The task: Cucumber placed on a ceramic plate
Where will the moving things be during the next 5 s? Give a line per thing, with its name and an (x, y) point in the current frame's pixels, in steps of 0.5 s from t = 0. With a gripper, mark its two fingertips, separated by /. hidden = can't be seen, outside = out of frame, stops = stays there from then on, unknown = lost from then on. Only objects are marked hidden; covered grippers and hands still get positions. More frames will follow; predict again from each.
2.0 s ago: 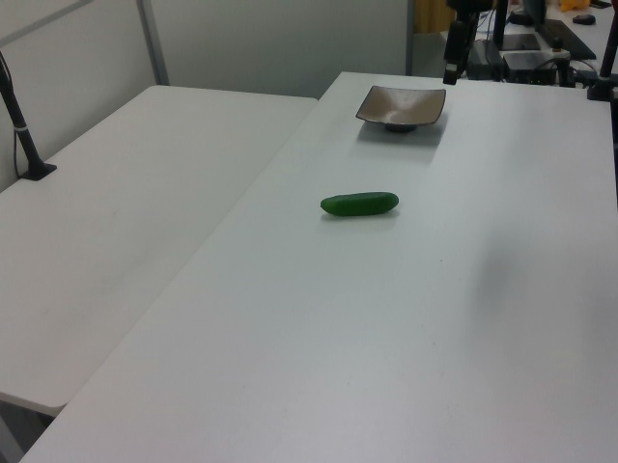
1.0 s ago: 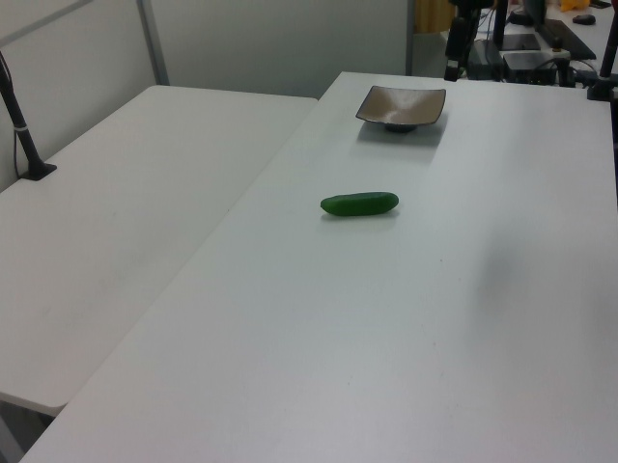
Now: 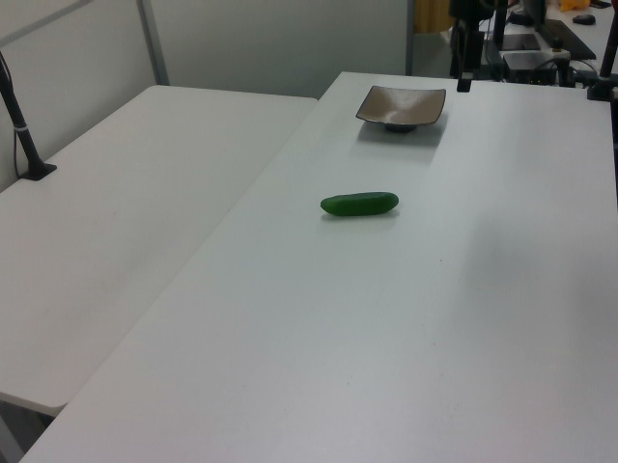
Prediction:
green cucumber: (359, 204) (359, 204) (359, 204) (359, 204) (359, 204) (359, 204) (359, 204) (358, 202) (354, 175) (386, 115) (419, 74)
gripper: (456, 76)/(462, 92) (437, 87)/(443, 104) (412, 112)/(417, 130) (390, 139)/(393, 159) (380, 173)/(382, 196) (375, 189)/(376, 212) (375, 193)/(375, 216) (373, 203)/(373, 214) (367, 178)/(367, 190) (396, 122)/(394, 131) (439, 75)/(437, 82)

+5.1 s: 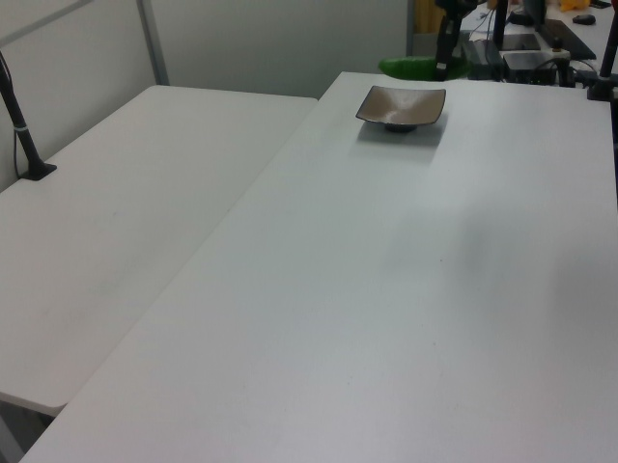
green cucumber: (424, 68) (434, 59) (427, 57) (411, 68) (406, 88) (405, 97) (405, 107) stops
gripper: (441, 73)/(439, 81) (455, 64)/(451, 71) (442, 55)/(437, 63) (424, 71)/(420, 81) (420, 89)/(416, 100) (420, 93)/(414, 106) (423, 82)/(413, 106) (426, 46)/(416, 69) (475, 22)/(460, 34) (487, 44)/(475, 57) (468, 79)/(457, 95)

